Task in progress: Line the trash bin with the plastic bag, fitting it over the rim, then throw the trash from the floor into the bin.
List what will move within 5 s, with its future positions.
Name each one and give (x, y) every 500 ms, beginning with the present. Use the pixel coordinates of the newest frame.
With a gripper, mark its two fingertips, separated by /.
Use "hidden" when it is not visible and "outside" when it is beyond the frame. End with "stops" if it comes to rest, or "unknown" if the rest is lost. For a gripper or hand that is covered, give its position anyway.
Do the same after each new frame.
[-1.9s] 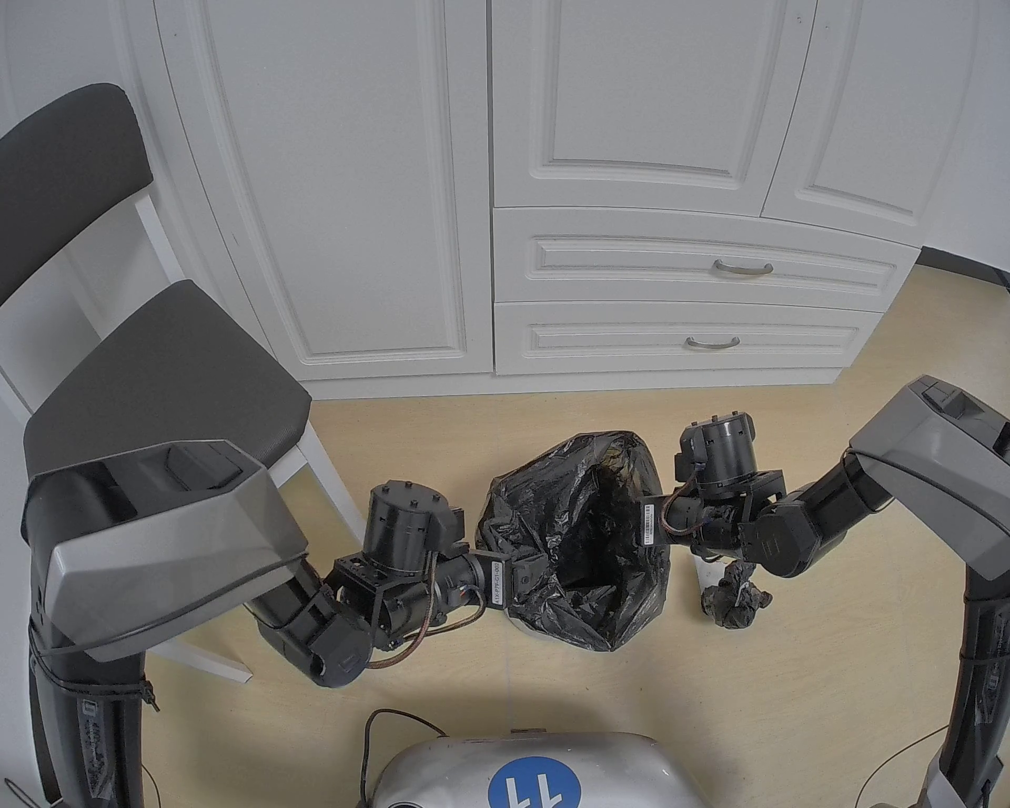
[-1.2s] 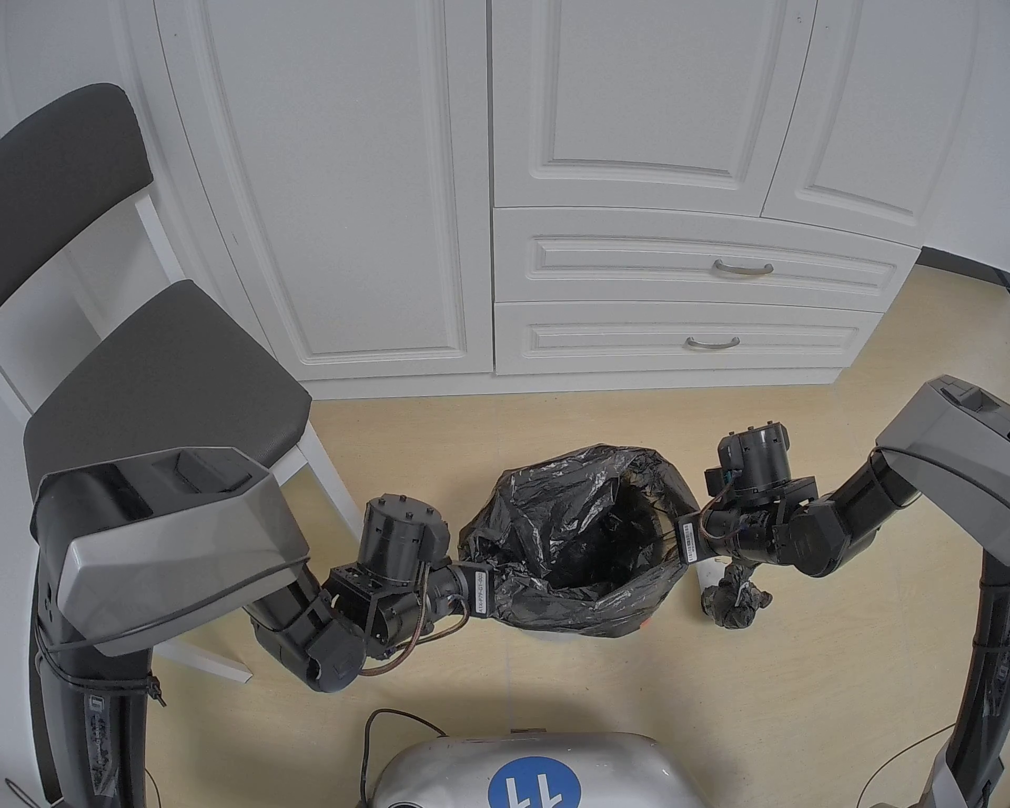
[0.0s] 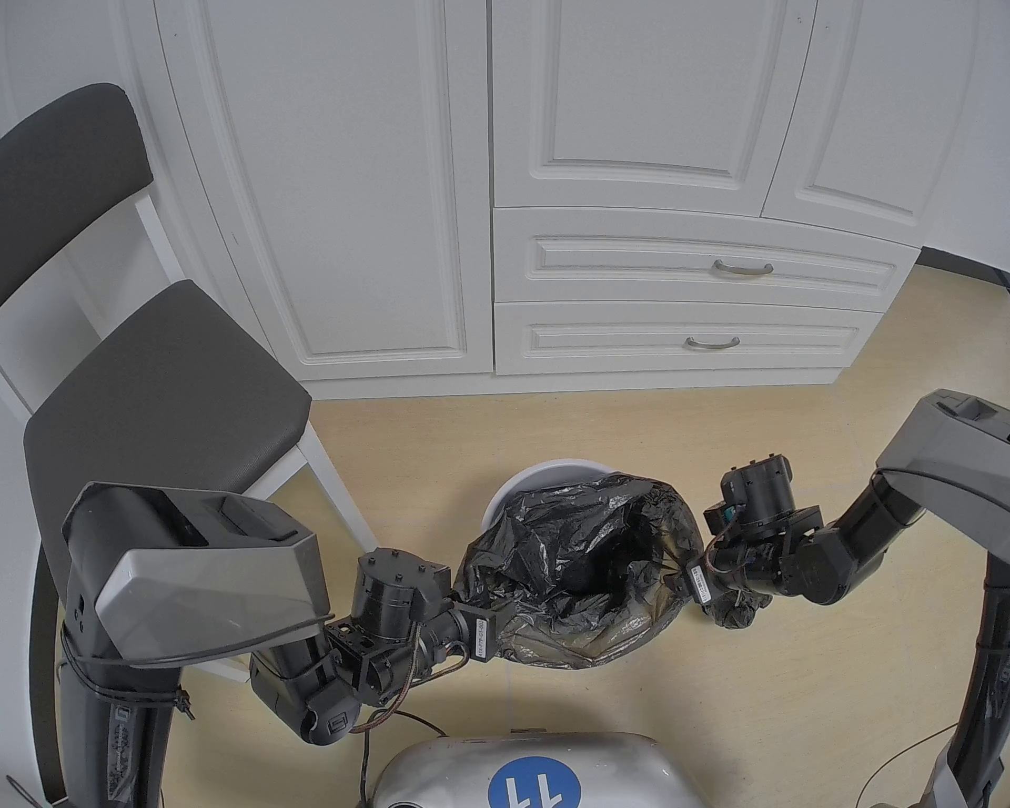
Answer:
black plastic bag: (579, 571) (579, 570) (578, 567) (578, 567) (579, 568) (579, 568) (577, 558) (575, 542) (572, 538) (573, 542) (575, 553)
robot's left gripper: (463, 591)/(509, 602) (451, 566)/(529, 586) (468, 528)/(541, 543) (461, 501)/(531, 514) (455, 486)/(527, 499) (465, 522)/(522, 537) (487, 512)/(491, 513) (476, 491)/(480, 492) (471, 487)/(484, 489) (432, 497)/(503, 509) (411, 526)/(481, 541)
robot's right gripper: (669, 578)/(730, 543) (667, 537)/(731, 508) (651, 530)/(716, 509) (665, 537)/(728, 514) (680, 539)/(742, 515) (680, 540)/(742, 516) (681, 535)/(743, 512) (674, 508)/(738, 490) (662, 498)/(726, 482) (671, 497)/(735, 481) (686, 534)/(748, 508)

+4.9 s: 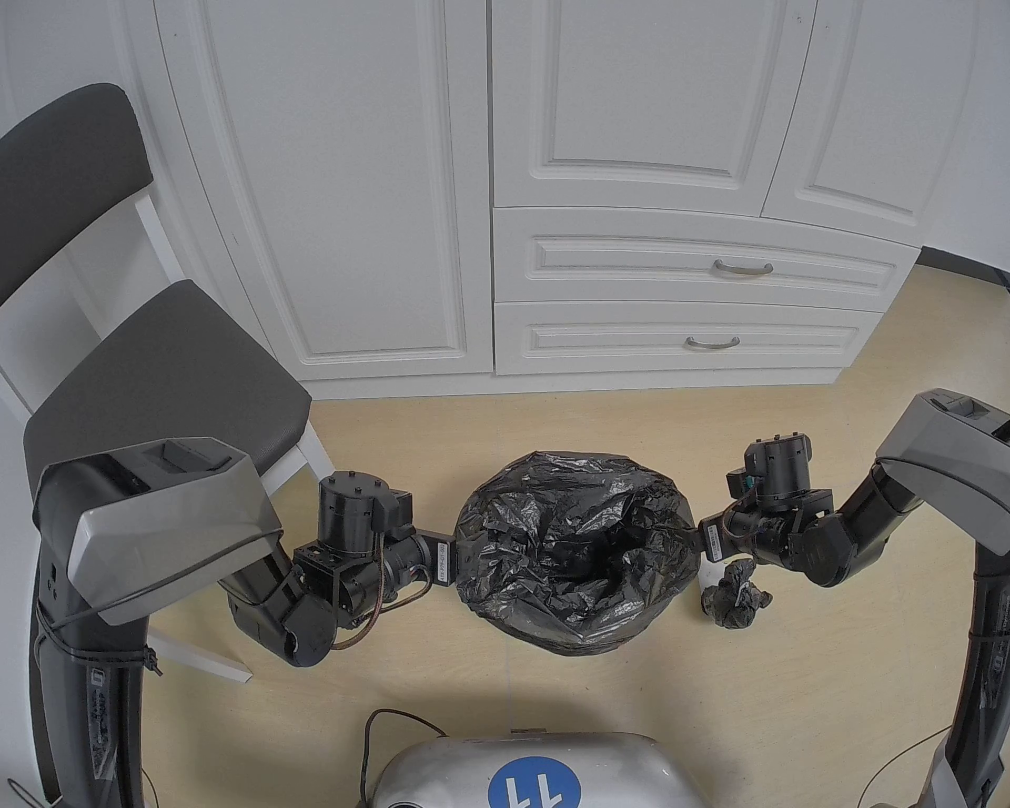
robot's left gripper: (410, 520)/(482, 534) (396, 531)/(464, 542) (392, 535)/(459, 546) (396, 520)/(464, 530) (418, 494)/(487, 504) (427, 478)/(495, 486) (414, 475)/(481, 481) (406, 479)/(471, 484) (408, 471)/(477, 477) (415, 470)/(482, 476) (408, 482)/(474, 488)
robot's right gripper: (687, 530)/(749, 506) (687, 545)/(748, 519) (682, 555)/(742, 530) (686, 525)/(748, 503) (661, 513)/(725, 492) (651, 484)/(715, 474) (648, 471)/(712, 466) (652, 474)/(714, 471) (662, 475)/(726, 470) (664, 486)/(726, 482) (665, 491)/(726, 487)

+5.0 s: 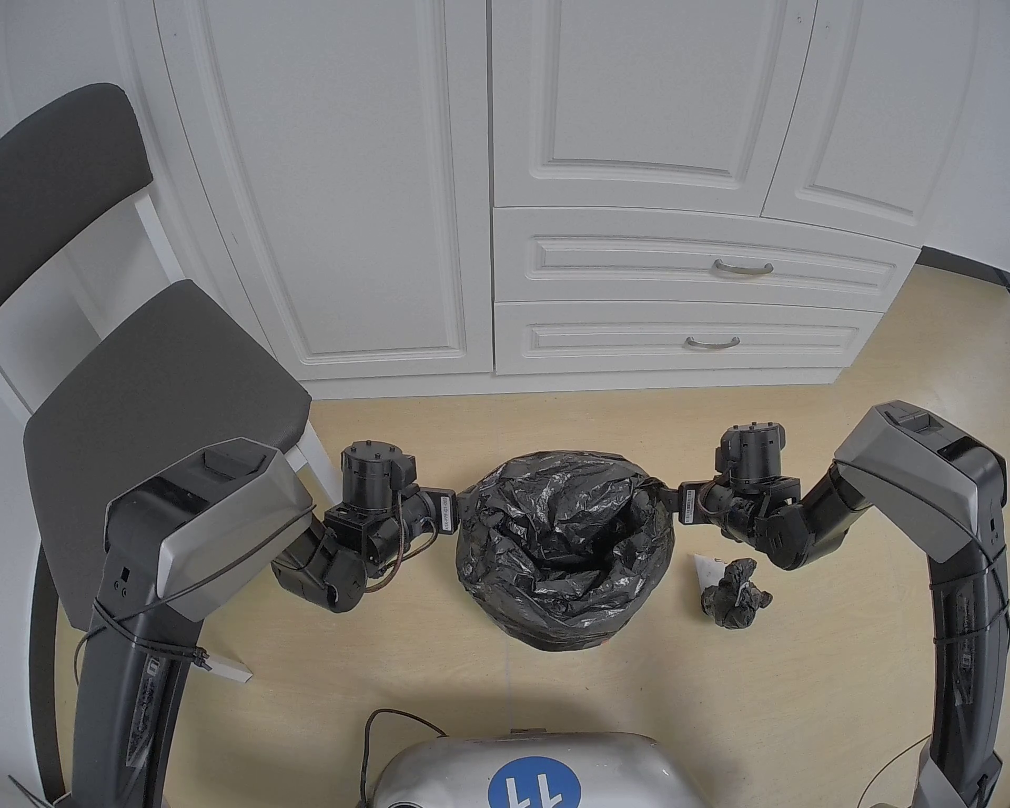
robot's left gripper: (408, 482)/(474, 488) (402, 468)/(469, 473) (415, 477)/(483, 484) (397, 489)/(463, 495) (392, 494)/(457, 499) (404, 484)/(472, 491) (401, 495)/(467, 501) (402, 501)/(467, 507) (403, 513)/(467, 520) (398, 514)/(462, 520) (361, 511)/(430, 517)
robot's right gripper: (665, 491)/(726, 487) (666, 493)/(728, 488) (674, 488)/(738, 479) (679, 481)/(743, 473) (681, 479)/(745, 471) (685, 485)/(749, 475) (676, 502)/(739, 490) (667, 536)/(727, 522) (659, 554)/(717, 540) (669, 539)/(730, 522) (646, 523)/(714, 497)

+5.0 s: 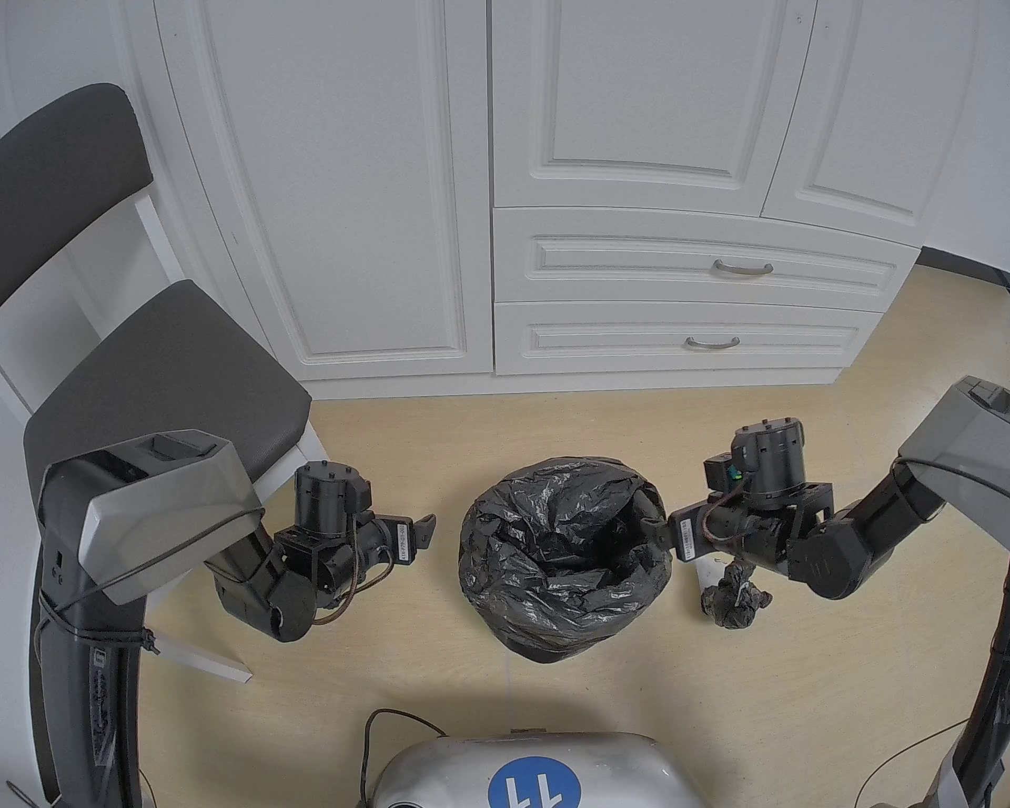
robot's left gripper: (361, 511)/(430, 517) (341, 503)/(411, 507) (335, 502)/(406, 507) (353, 497)/(427, 504) (401, 485)/(475, 500) (444, 486)/(512, 508) (449, 471)/(513, 495) (438, 443)/(506, 458) (416, 422)/(484, 433) (403, 439)/(476, 450) (430, 465)/(508, 485)
robot's right gripper: (646, 523)/(714, 497) (613, 560)/(679, 525) (613, 620)/(673, 570) (619, 627)/(678, 576) (676, 535)/(740, 498) (718, 484)/(780, 466) (721, 480)/(783, 463) (723, 477)/(785, 461) (723, 478)/(784, 462) (721, 489)/(783, 471) (732, 504)/(796, 484)

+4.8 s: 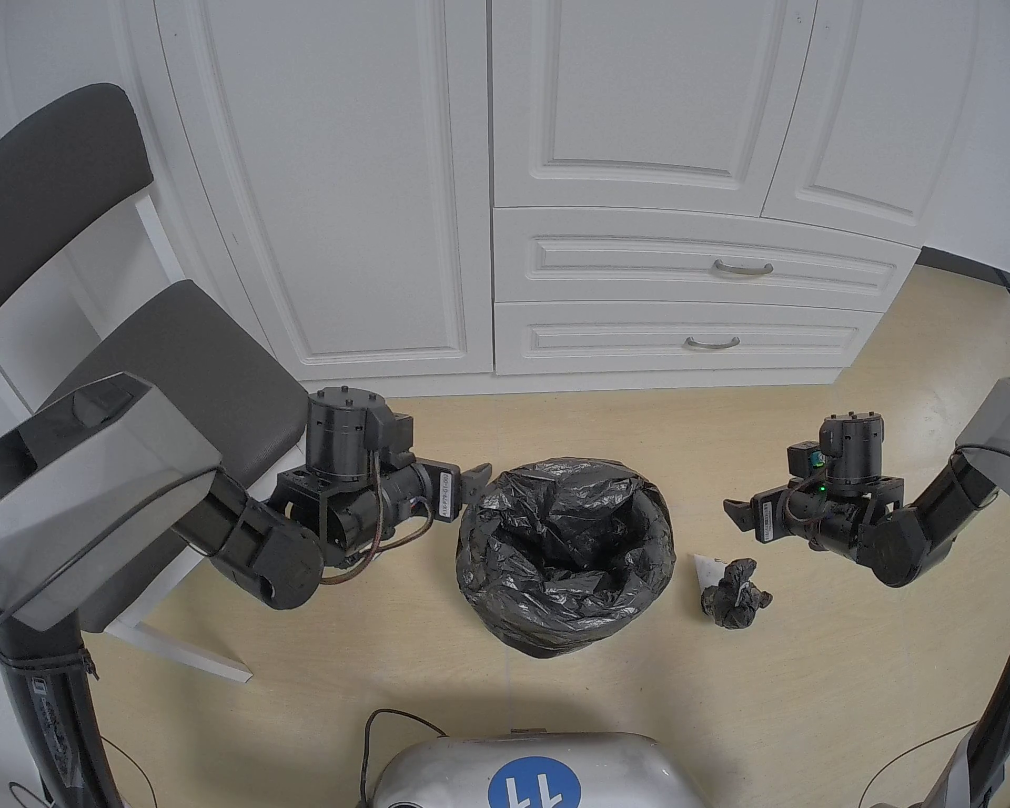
black plastic bag: (565, 555) (565, 555) (565, 555) (565, 555) (564, 544) (563, 534) (563, 539) stops
robot's left gripper: (408, 452)/(487, 467) (460, 494)/(534, 522) (469, 508)/(536, 545) (453, 481)/(516, 515) (432, 440)/(498, 468) (438, 424)/(506, 445) (441, 432)/(507, 449) (439, 453)/(506, 467) (441, 440)/(508, 451) stops
robot's right gripper: (729, 503)/(793, 483) (732, 505)/(796, 484) (731, 508)/(795, 486) (732, 510)/(795, 489) (738, 503)/(801, 483) (740, 501)/(803, 482) (740, 504)/(802, 485) (688, 482)/(752, 476) (639, 497)/(702, 493) (649, 481)/(709, 486) (651, 482)/(709, 489)

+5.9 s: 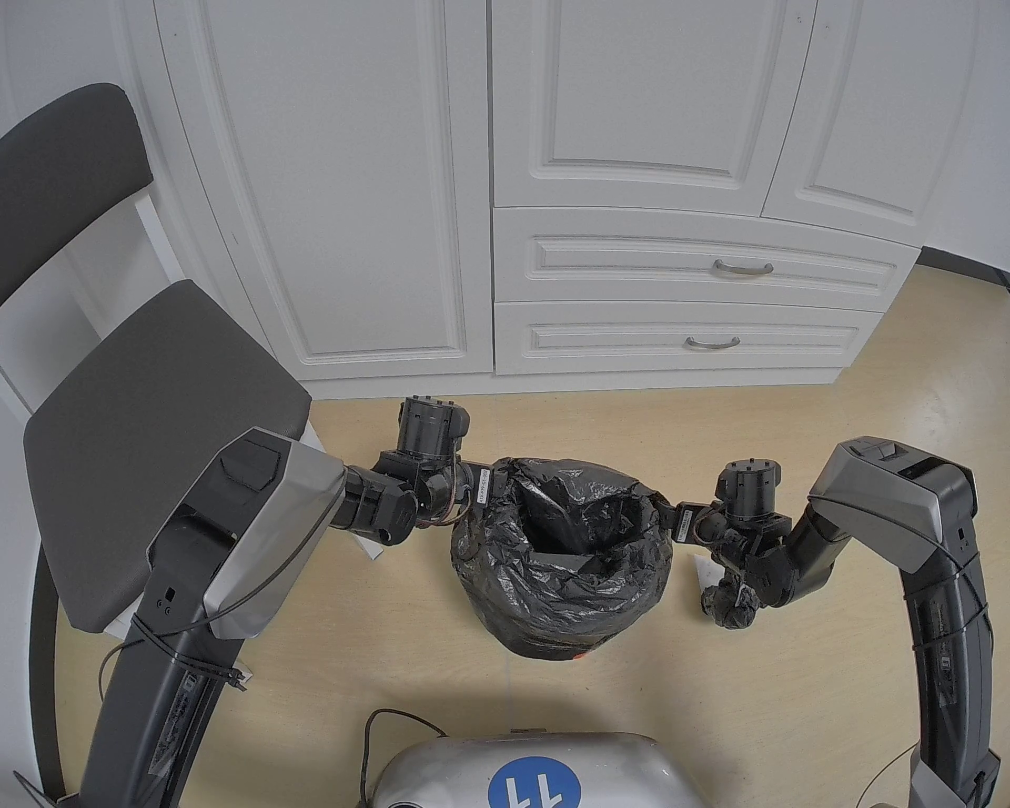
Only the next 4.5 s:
robot's left gripper: (437, 463)/(502, 475) (438, 467)/(504, 479) (430, 460)/(500, 472) (428, 482)/(504, 499) (382, 487)/(466, 506) (334, 471)/(420, 486) (329, 479)/(415, 494) (320, 486)/(408, 503) (308, 505)/(397, 524) (300, 510)/(389, 527)
robot's right gripper: (660, 506)/(716, 511) (663, 507)/(721, 512) (685, 497)/(746, 497) (700, 513)/(760, 503) (597, 516)/(663, 484) (561, 585)/(620, 536) (550, 610)/(609, 556) (676, 542)/(736, 501) (724, 567)/(773, 542) (702, 556)/(750, 533)

